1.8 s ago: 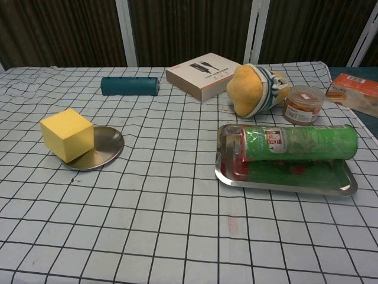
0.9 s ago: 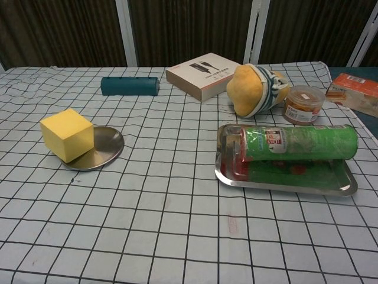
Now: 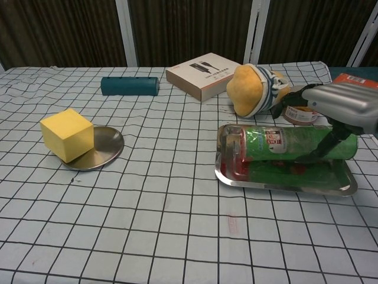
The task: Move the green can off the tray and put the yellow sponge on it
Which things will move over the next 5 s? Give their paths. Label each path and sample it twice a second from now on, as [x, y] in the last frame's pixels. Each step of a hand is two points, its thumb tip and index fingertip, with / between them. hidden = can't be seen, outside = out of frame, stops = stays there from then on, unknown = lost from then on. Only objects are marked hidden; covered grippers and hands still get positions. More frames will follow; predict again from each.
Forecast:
green cylindrical can: [299, 143] [296, 139] [287, 131] [246, 122] [202, 122] [188, 126] [181, 127] stops
right robot hand: [295, 160]/[274, 117] [286, 156]/[274, 118] [271, 148]/[267, 113] [228, 138]/[228, 103] [186, 137]/[186, 104] [174, 142]/[172, 109] [171, 145]/[157, 97] [225, 128]/[205, 57] [295, 110]/[272, 27] outside outside

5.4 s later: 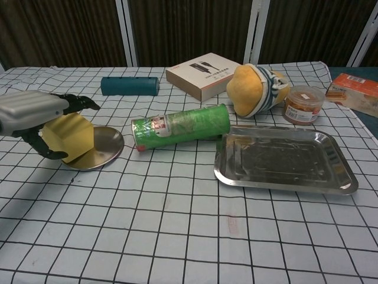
yellow sponge cube: [67, 135] [69, 135] [73, 134] [80, 135] [111, 166] [120, 170] [141, 169] [164, 175] [161, 193] [154, 179] [146, 168]
left robot hand: [67, 155]/[99, 108] [74, 155]/[101, 109] [81, 155]/[103, 113] [90, 157]/[108, 119] [124, 187]/[138, 148] [136, 189]/[147, 141] [159, 189]/[167, 133] [179, 198]/[191, 134] [172, 208]/[192, 142] [150, 168]/[171, 103] [146, 142]/[165, 78]

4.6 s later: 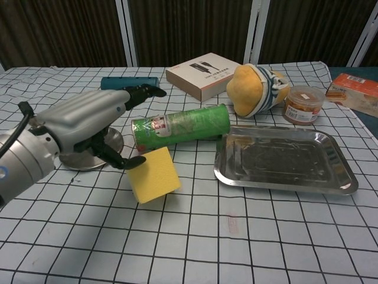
green cylindrical can: [181, 127] [181, 127] [181, 127] [181, 127] [177, 124] [176, 111] [137, 102] [103, 118] [99, 131] [91, 134] [87, 138]
yellow sponge cube: [153, 175] [145, 166] [145, 166] [145, 166] [139, 164] stops
left robot hand: [145, 159]/[165, 94] [146, 138]/[165, 74] [181, 141]/[199, 84] [182, 147]/[200, 99] [169, 143]/[183, 104] [165, 130]/[174, 94] [126, 122]/[135, 85] [92, 139]/[101, 102] [87, 151]/[97, 115] [79, 147]/[94, 104] [45, 137]/[58, 87]

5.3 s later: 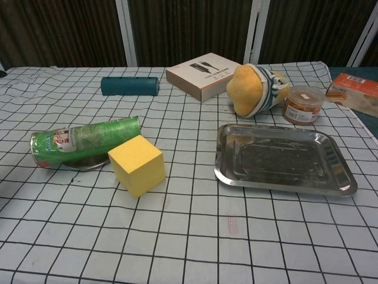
yellow sponge cube: [137, 166] [137, 166] [137, 166] [137, 166] [137, 166] [136, 164] [133, 160] [135, 152] [136, 146] [152, 133] [228, 98]
right robot hand: outside [377, 151]/[366, 82] [289, 213]/[242, 142] [210, 215]/[172, 155] [168, 198]/[142, 145] [159, 190]/[137, 138] [152, 189]/[132, 137] [154, 183]/[139, 132] [154, 171]/[140, 126] [170, 154]/[155, 111] [252, 124]/[228, 71]

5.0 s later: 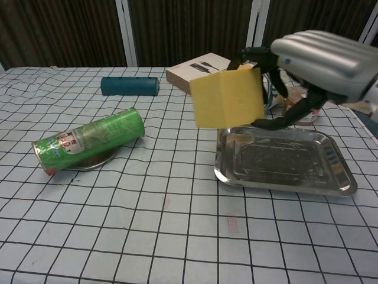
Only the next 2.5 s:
yellow sponge cube: [228, 98] [314, 108] [313, 133] [293, 149] [283, 144] [283, 144]
right robot hand: [252, 124]/[228, 71] [337, 131]/[315, 83] [341, 155]/[316, 101] [348, 166]/[314, 98] outside outside

